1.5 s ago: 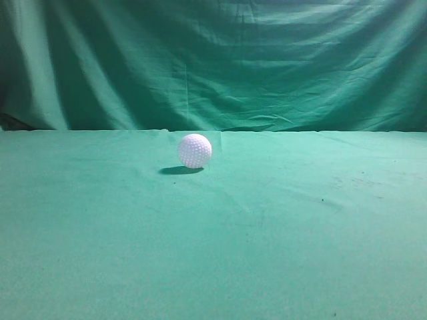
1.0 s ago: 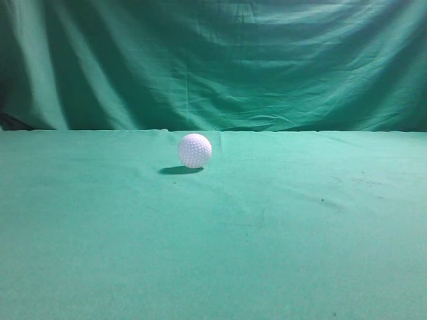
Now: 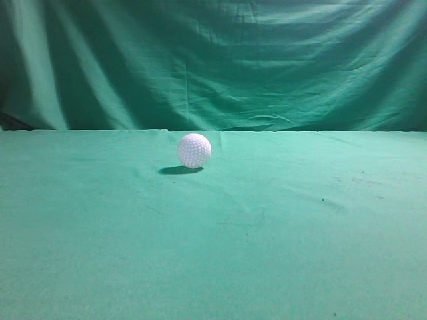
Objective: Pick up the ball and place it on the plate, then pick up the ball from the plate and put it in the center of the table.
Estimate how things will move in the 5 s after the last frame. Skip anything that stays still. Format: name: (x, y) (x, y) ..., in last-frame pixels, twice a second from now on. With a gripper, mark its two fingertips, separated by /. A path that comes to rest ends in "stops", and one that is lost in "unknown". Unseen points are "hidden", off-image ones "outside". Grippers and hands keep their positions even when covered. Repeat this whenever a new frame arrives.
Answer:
white dimpled ball: (195, 151) (195, 151) (195, 151) (195, 151) (195, 151) (195, 151) (193, 145) (187, 129) (134, 92) (15, 41) hidden
left gripper: outside outside outside (112, 27)/(105, 22) (153, 78)/(144, 70) (193, 128)/(183, 117) (214, 154)/(204, 142) (204, 142)/(198, 132) (149, 104)/(143, 97) (29, 49)/(24, 45) outside

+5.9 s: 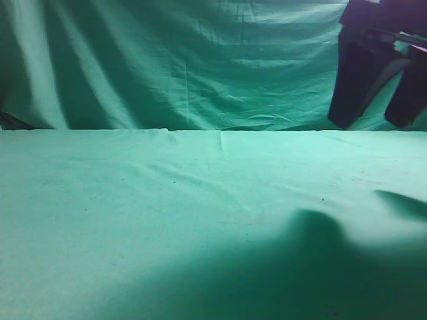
white dimpled ball: hidden hidden hidden hidden (97, 223) (156, 202) hidden hidden (241, 83) (241, 77) (243, 99)
right gripper: (338, 125)/(396, 125) (330, 124)/(397, 127) (316, 128)/(380, 136) (230, 164)/(295, 156) (131, 220)/(213, 185) (113, 244)/(202, 204) (141, 228)/(215, 190) (167, 182)/(229, 158) (200, 93)/(254, 83) (205, 88)/(253, 78) (211, 112)/(253, 99)

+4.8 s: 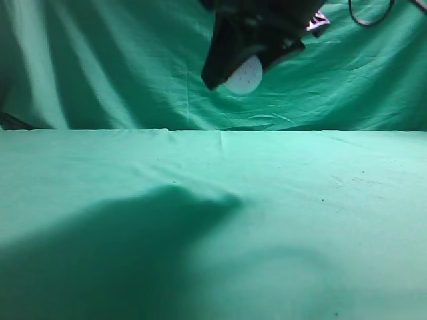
white dimpled ball: (242, 73) (239, 123) (230, 153) stops
right gripper: (208, 85)/(252, 75) (208, 135)/(249, 122) (200, 165)/(240, 151) outside outside outside outside outside outside outside outside

